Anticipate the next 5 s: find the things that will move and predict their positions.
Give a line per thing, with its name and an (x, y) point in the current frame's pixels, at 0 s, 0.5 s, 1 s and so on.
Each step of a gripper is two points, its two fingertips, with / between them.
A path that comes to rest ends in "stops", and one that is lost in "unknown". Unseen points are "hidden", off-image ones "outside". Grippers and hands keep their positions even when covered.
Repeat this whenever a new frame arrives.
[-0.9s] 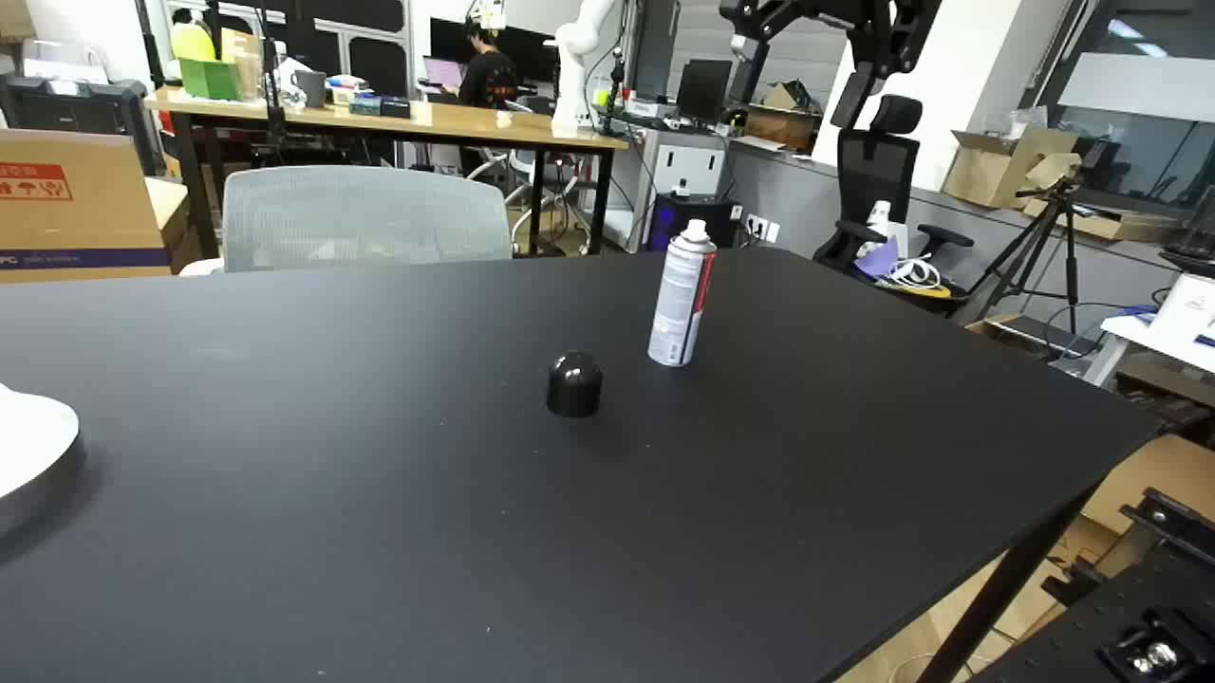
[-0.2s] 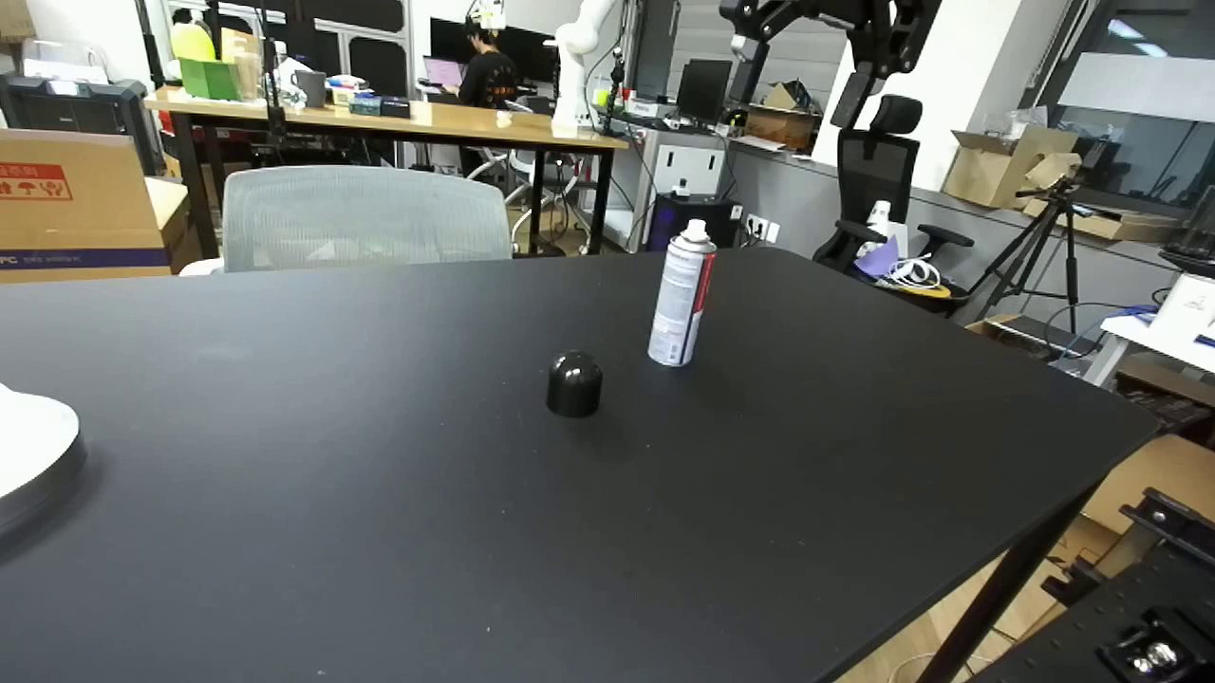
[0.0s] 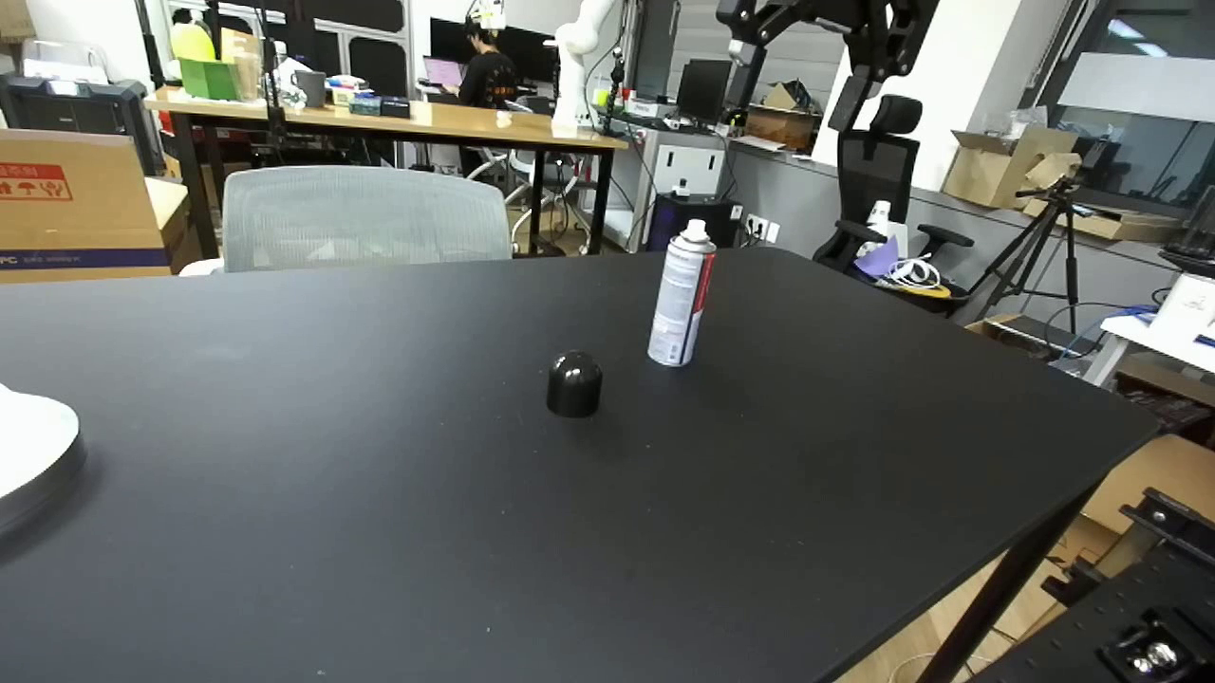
black dome-shaped cap: (573, 383) (573, 383) (573, 383) (573, 383) (573, 383) (573, 383) (566, 383) (564, 373) (576, 313) (614, 217) (669, 175)
black two-finger gripper: (733, 112)/(835, 131) (664, 174)/(761, 183) (579, 223)/(674, 228) (521, 289)/(618, 285) (513, 329)/(612, 319) (515, 360)/(613, 352) (528, 377)/(604, 373) (539, 373)/(598, 370) (552, 312)/(609, 313) (592, 212)/(647, 218) (648, 166)/(703, 174)

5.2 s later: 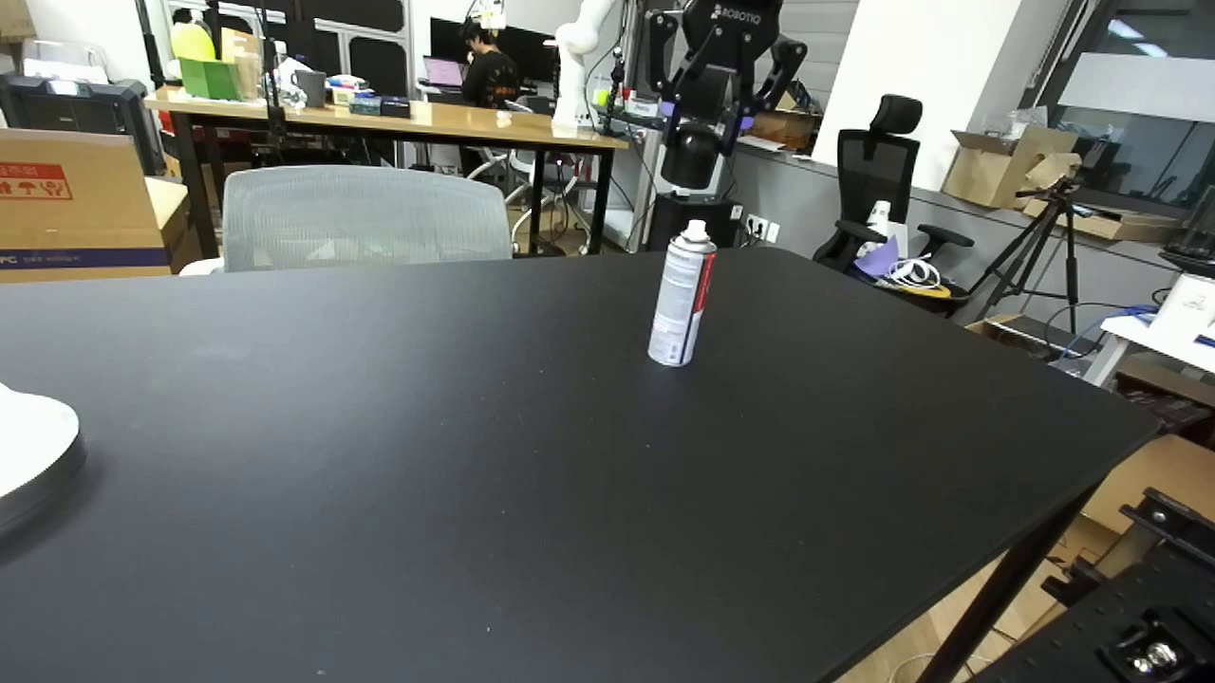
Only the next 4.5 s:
black dome-shaped cap: (691, 157) (705, 170) (710, 192) (711, 209) (707, 218) (698, 218) (698, 219) (697, 220) (699, 222) (706, 231)
black two-finger gripper: (670, 148)/(725, 156) (684, 162)/(741, 172) (689, 176)/(744, 192) (687, 198)/(742, 210) (685, 206)/(738, 220) (678, 205)/(731, 218) (677, 206)/(730, 219) (676, 208)/(729, 220) (673, 206)/(732, 219) (662, 194)/(743, 214)

